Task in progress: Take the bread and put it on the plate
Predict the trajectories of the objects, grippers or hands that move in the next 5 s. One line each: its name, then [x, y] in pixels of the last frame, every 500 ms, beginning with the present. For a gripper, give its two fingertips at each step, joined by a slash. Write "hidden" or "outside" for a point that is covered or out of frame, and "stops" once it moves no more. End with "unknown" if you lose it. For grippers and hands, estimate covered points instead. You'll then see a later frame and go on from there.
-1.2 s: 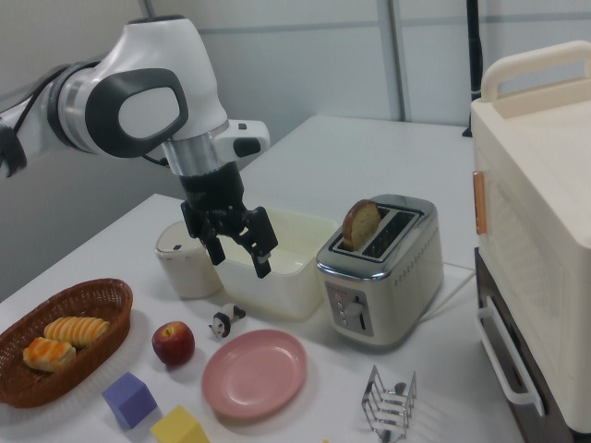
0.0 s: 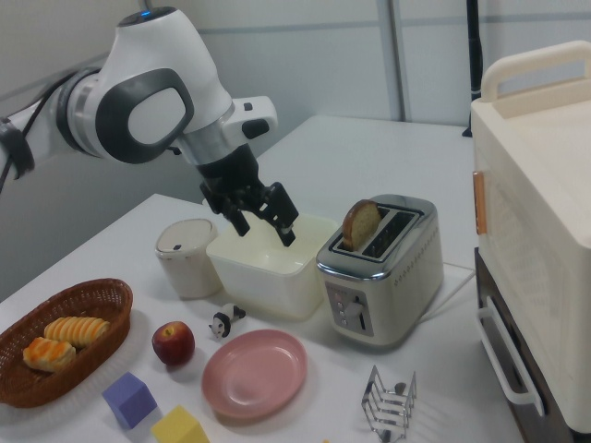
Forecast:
slice of bread: [363, 242] [363, 242] [363, 242] [363, 242] [364, 235] [365, 226] [366, 217] [344, 212] [320, 208] [297, 234] [273, 277]
gripper: [289, 243]/[248, 234] [330, 224]/[290, 219] [354, 228]/[316, 220] [363, 227]/[327, 219] [360, 226]/[341, 223] [356, 227]/[351, 227] [356, 201]/[352, 201] [342, 151]/[338, 151] [318, 168]/[314, 168] [276, 215]/[271, 215] [240, 263]/[235, 263]

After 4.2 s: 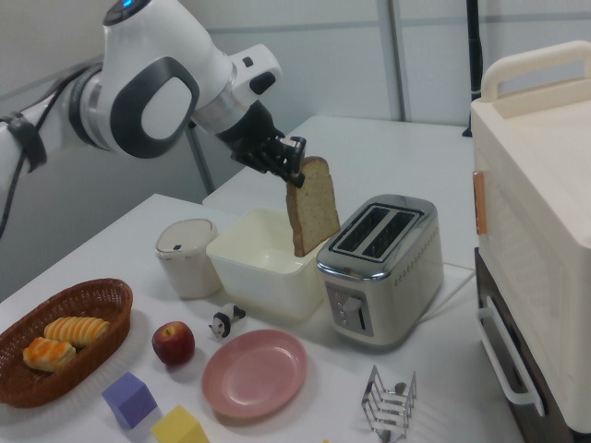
slice of bread: [312, 206] [288, 249] [264, 292] [240, 336] [220, 337] [215, 342] [228, 352] [245, 363] [259, 372] stops
gripper: [302, 182]/[298, 182] [260, 234]/[255, 234] [235, 275]/[230, 275] [240, 305]/[235, 305] [221, 307]/[217, 307] [217, 312]/[209, 312] [236, 310]/[197, 310] [244, 301]/[198, 301] [251, 273]/[209, 266] [258, 262]/[217, 247] [256, 272]/[217, 254]

